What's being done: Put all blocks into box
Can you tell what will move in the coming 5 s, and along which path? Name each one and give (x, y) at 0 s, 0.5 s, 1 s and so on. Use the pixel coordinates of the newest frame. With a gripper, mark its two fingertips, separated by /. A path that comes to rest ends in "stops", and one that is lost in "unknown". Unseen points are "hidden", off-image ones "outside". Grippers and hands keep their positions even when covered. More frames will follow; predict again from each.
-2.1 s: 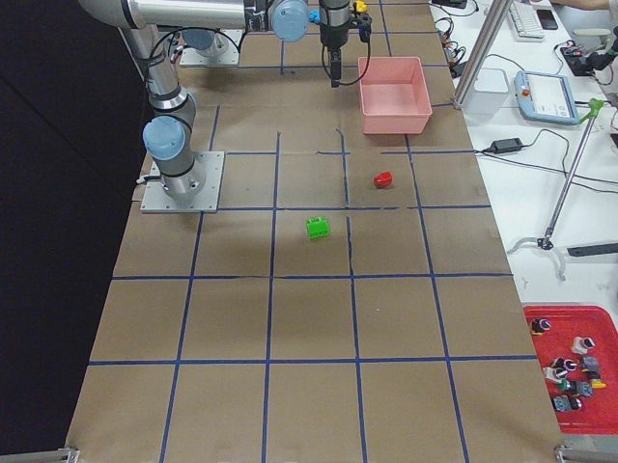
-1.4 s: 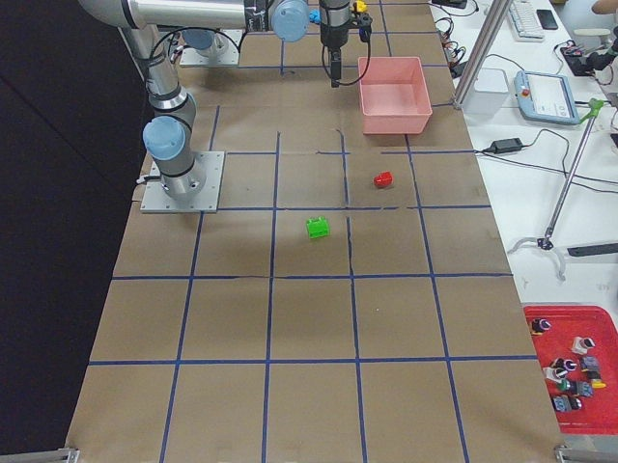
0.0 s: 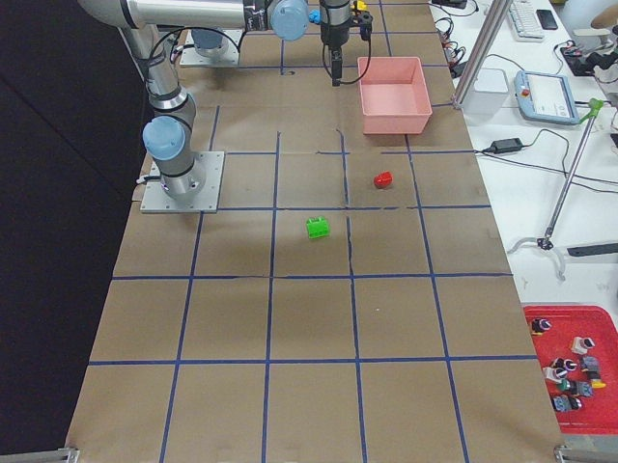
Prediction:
green block: (318, 228) (318, 228) (318, 228) (318, 228) (318, 228) (318, 228) (318, 228) (318, 228) (320, 228) (322, 227) (335, 215)
robot's left gripper: outside outside outside outside (330, 0)/(321, 7) (334, 13)/(324, 21) (332, 18)/(321, 25) (329, 20)/(319, 26) (327, 20)/(317, 26) (326, 21)/(319, 25) (328, 17)/(321, 22)
robot's right gripper: (335, 67)/(336, 86) (336, 73)/(339, 92) (339, 118)/(344, 140) (333, 158)/(336, 181) (321, 188)/(327, 211) (318, 207)/(325, 230) (311, 213)/(318, 236) (309, 216)/(314, 237) (308, 221)/(312, 236) (314, 227)/(315, 231) (326, 215)/(327, 219)

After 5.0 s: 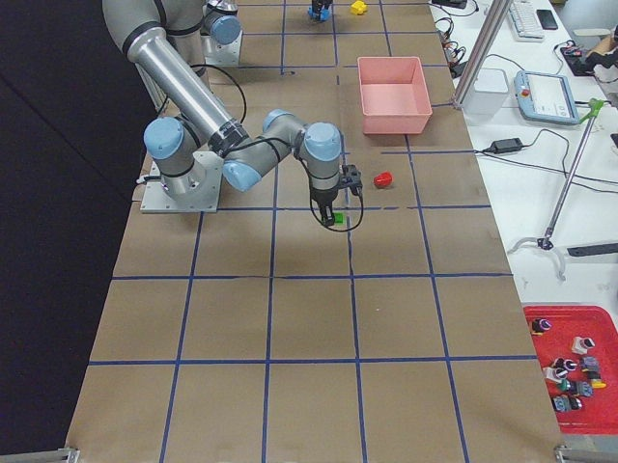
green block: (333, 218) (365, 153) (387, 106) hidden (374, 83) (374, 83) hidden hidden hidden (374, 83) (374, 83)
blue block: (319, 14) hidden hidden hidden hidden hidden hidden hidden hidden (385, 88) (385, 88)
robot's left gripper: (327, 18)/(320, 22) outside/(331, 3) outside outside outside/(383, 5) (402, 25)/(408, 31) (402, 61)/(408, 68) (401, 65)/(409, 77) (403, 27)/(411, 38) outside outside
robot's right gripper: (324, 216)/(325, 220) (362, 160)/(364, 164) (382, 92)/(385, 95) (388, 63)/(392, 65) (381, 57)/(399, 67) (384, 70)/(406, 82) (381, 115)/(397, 134) (379, 148)/(389, 168) (383, 162)/(391, 181) (376, 170)/(383, 188) (376, 172)/(382, 188)

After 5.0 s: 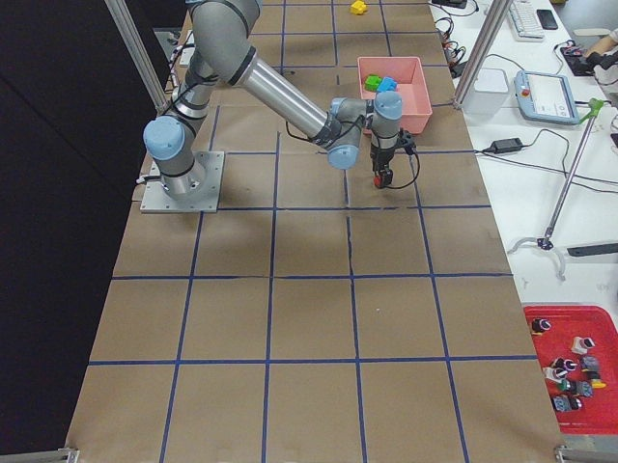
red block: (383, 179) (383, 179) (383, 179) (389, 158) (392, 137) (393, 116) (395, 95) (398, 96) (401, 101) (404, 106) (404, 106)
robot's left gripper: outside outside outside outside outside/(368, 0) (352, 7)/(367, 11) (352, 9)/(367, 13) (355, 11)/(365, 13) (357, 7)/(366, 10) outside outside
robot's right gripper: (376, 172)/(382, 188) (379, 174)/(385, 189) (379, 179)/(382, 186) (385, 161)/(388, 168) (382, 99)/(385, 107) (392, 80)/(397, 86) (394, 74)/(400, 82) (382, 72)/(394, 89) (369, 66)/(379, 83) (358, 58)/(364, 76) (339, 56)/(341, 74)

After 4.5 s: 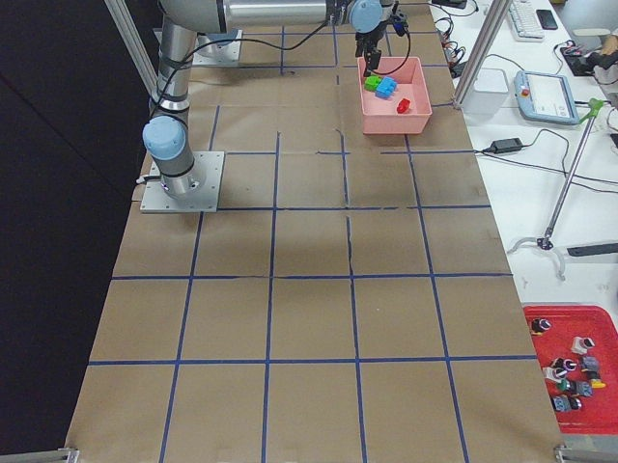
yellow block: hidden hidden hidden (387, 39) (391, 69) (407, 86) stops
robot's left gripper: outside outside (378, 12)/(383, 18) (393, 45)/(397, 51) (396, 69)/(399, 76) (399, 60)/(403, 69) (400, 28)/(405, 38) outside/(383, 10) outside outside outside
robot's right gripper: (358, 58)/(366, 76) (341, 55)/(343, 74) (319, 63)/(318, 82) (316, 70)/(315, 90) (316, 70)/(315, 91) (318, 71)/(317, 92) (322, 75)/(321, 95) stops

